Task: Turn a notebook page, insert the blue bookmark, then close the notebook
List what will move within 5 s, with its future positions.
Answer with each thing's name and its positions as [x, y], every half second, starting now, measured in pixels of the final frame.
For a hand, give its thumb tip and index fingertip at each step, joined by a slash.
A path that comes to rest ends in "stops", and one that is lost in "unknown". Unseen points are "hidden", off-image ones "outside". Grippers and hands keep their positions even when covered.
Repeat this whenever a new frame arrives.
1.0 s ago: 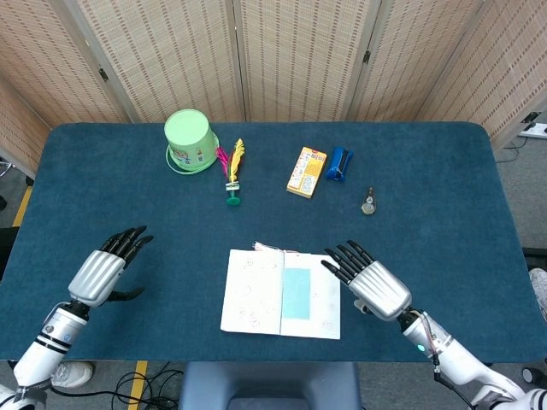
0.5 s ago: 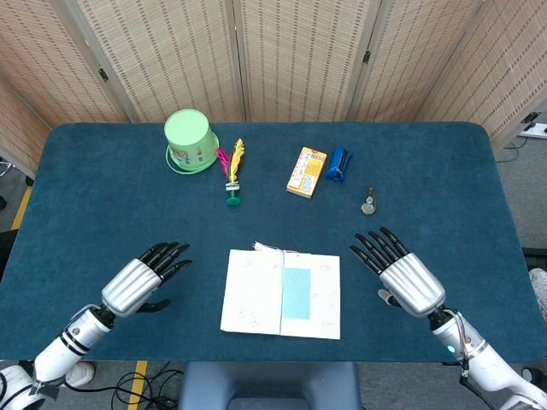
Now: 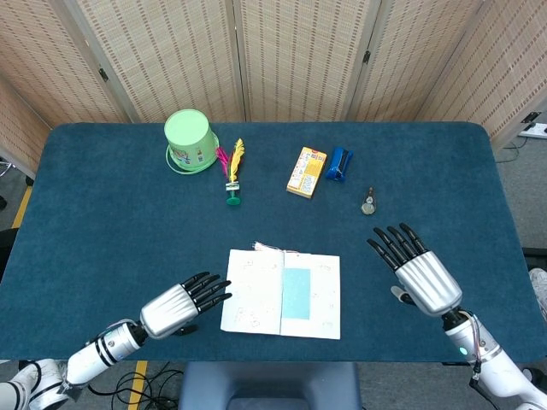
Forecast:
white notebook with yellow spine: [281, 294] [281, 294] [281, 294] [283, 293] [289, 289] [294, 286] [284, 285] [262, 284] [265, 287] [275, 292] [279, 296]
light blue bookmark: [296, 294] [296, 294] [296, 294] [297, 293] [303, 290] [306, 286] [294, 288] [267, 290] [267, 292] [270, 293] hidden
left robot hand: [197, 327]/[232, 295] [220, 333]/[254, 307] [225, 330]/[258, 303] [231, 328]/[263, 299] [238, 322]/[265, 296] [246, 314]/[261, 296] [239, 305]/[246, 293] [209, 296]/[215, 284] [222, 305]/[228, 297] [239, 316]/[255, 303] [233, 309]/[257, 282]
right robot hand: [392, 288]/[368, 241] [395, 286]/[373, 237] [397, 286]/[376, 237] [400, 286]/[379, 236] [402, 285]/[383, 235] [404, 283]/[385, 233] [402, 282]/[383, 232] [396, 281]/[376, 232] [397, 281]/[378, 232] [403, 281]/[385, 230] [412, 279]/[397, 228]

